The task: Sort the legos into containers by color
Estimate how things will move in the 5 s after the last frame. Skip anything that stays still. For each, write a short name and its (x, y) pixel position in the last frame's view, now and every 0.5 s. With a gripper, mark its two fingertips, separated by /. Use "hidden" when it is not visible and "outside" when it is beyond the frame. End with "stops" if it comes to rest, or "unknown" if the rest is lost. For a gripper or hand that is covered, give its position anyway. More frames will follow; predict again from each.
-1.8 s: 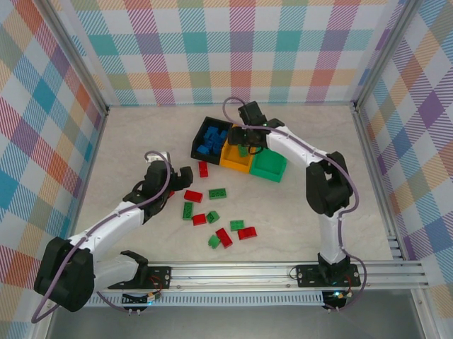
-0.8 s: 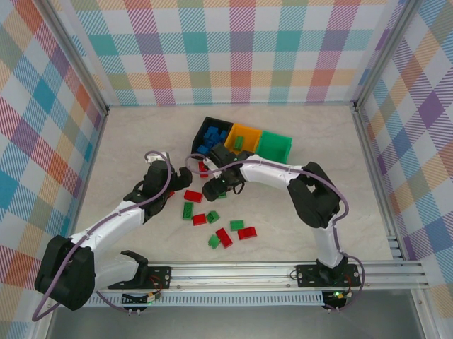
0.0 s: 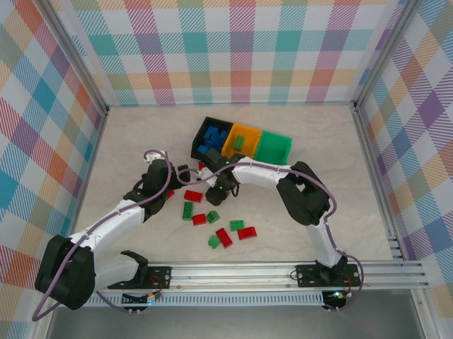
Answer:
long green lego brick: (188, 210) (188, 210) (188, 210) (188, 210) hidden hidden hidden hidden hidden hidden (241, 153)
robot's left gripper: (157, 174)/(182, 169) (155, 175)/(180, 169) (155, 174)/(180, 169) (148, 177)/(171, 167) (146, 182)/(167, 170) stops
robot's right gripper: (213, 201)/(219, 194) (224, 187)/(229, 183) (233, 145)/(245, 143) (217, 175)/(233, 169) (184, 212)/(199, 204) (182, 218)/(197, 211) (185, 214)/(195, 210) (198, 211)/(204, 208) (230, 165)/(237, 164) (228, 158)/(244, 156) (221, 210)/(235, 201)

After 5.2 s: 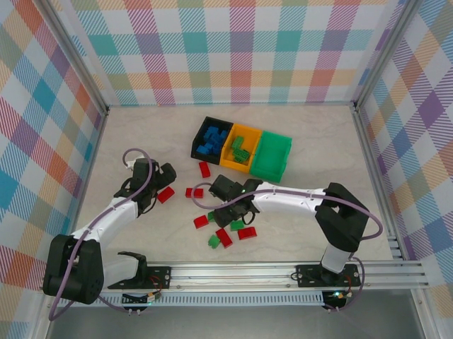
small green lego brick: (214, 216) hidden hidden hidden hidden hidden hidden (249, 145) stops
long red lego brick: (224, 237) (224, 237) (224, 237) (224, 237) (224, 237) (224, 237) (224, 237) (224, 237) (225, 237) (232, 234) (232, 233)
robot's right gripper: (221, 220)/(235, 209) (209, 227)/(222, 214) (210, 227)/(221, 213) (212, 219)/(218, 213) (227, 171)/(235, 169) (235, 146)/(251, 144) (222, 183)/(236, 176) (209, 242)/(220, 230) (206, 250)/(216, 237) (200, 247)/(211, 234) (202, 246)/(209, 237)

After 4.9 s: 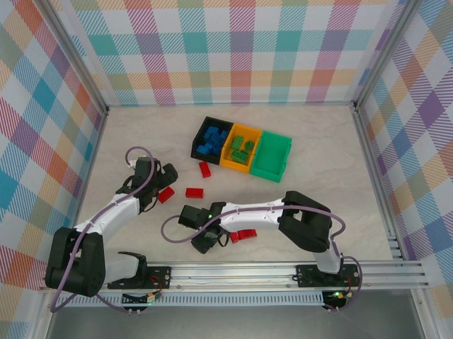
robot's left gripper: (148, 183)/(169, 171) (149, 183)/(169, 171) (152, 179)/(173, 168) (152, 180)/(173, 168) (152, 179)/(173, 167) (153, 179)/(174, 168) (155, 180)/(175, 169) stops
robot's right gripper: (201, 246)/(210, 236) (204, 222)/(212, 215) (211, 187)/(222, 181) (204, 239)/(214, 226) (204, 236)/(209, 230) (215, 192)/(221, 188) (233, 143)/(246, 141) (234, 179)/(248, 175) (236, 216)/(251, 208) (237, 225)/(252, 216) (239, 228)/(251, 222)

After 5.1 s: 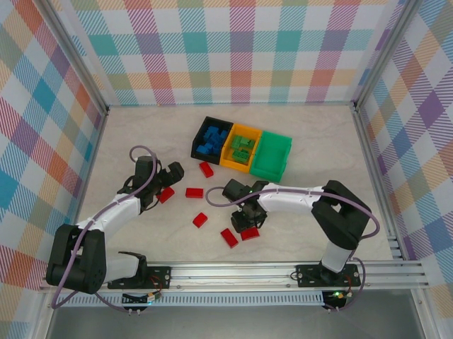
long green lego brick: (241, 155) hidden (241, 155) hidden (246, 143) stops
robot's right gripper: (240, 228)/(251, 222) (232, 190)/(244, 187) (231, 143)/(244, 141) (233, 148)/(249, 146) (228, 208)/(243, 199) (222, 235)/(236, 224) (225, 239)/(233, 233) (229, 214)/(236, 210) (254, 164)/(261, 164) (253, 151)/(261, 152) (256, 154)/(270, 156)

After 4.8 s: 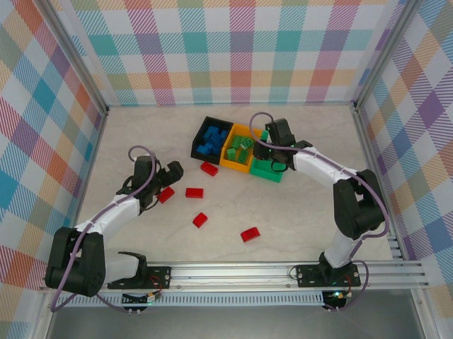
long red lego brick: (250, 234) (250, 234) hidden hidden hidden hidden hidden hidden (268, 165) stops
robot's right gripper: (257, 150)/(265, 151) (255, 167)/(270, 167) (251, 235)/(269, 230) (241, 243)/(262, 234) (243, 241)/(259, 234) (241, 232)/(255, 227) (262, 162)/(276, 163) (244, 163)/(262, 162) (203, 217)/(219, 206) (190, 225)/(204, 212) (202, 221)/(210, 215)

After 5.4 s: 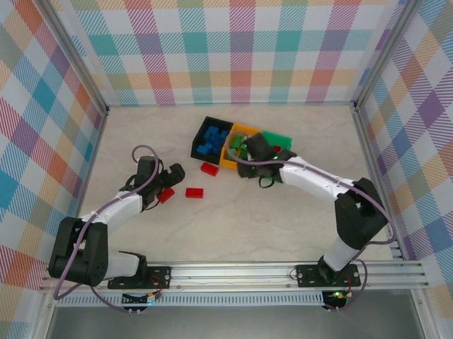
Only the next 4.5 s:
long red lego brick: (194, 193) hidden hidden (194, 193) hidden (203, 193) hidden hidden hidden hidden
robot's right gripper: (241, 169)/(251, 168) (252, 159)/(269, 158) (203, 198)/(218, 188) (186, 195)/(200, 183) (195, 200)/(202, 192) (221, 194)/(228, 190) (260, 154)/(273, 155) (232, 174)/(248, 170) (208, 182)/(224, 175) (205, 174)/(221, 168)

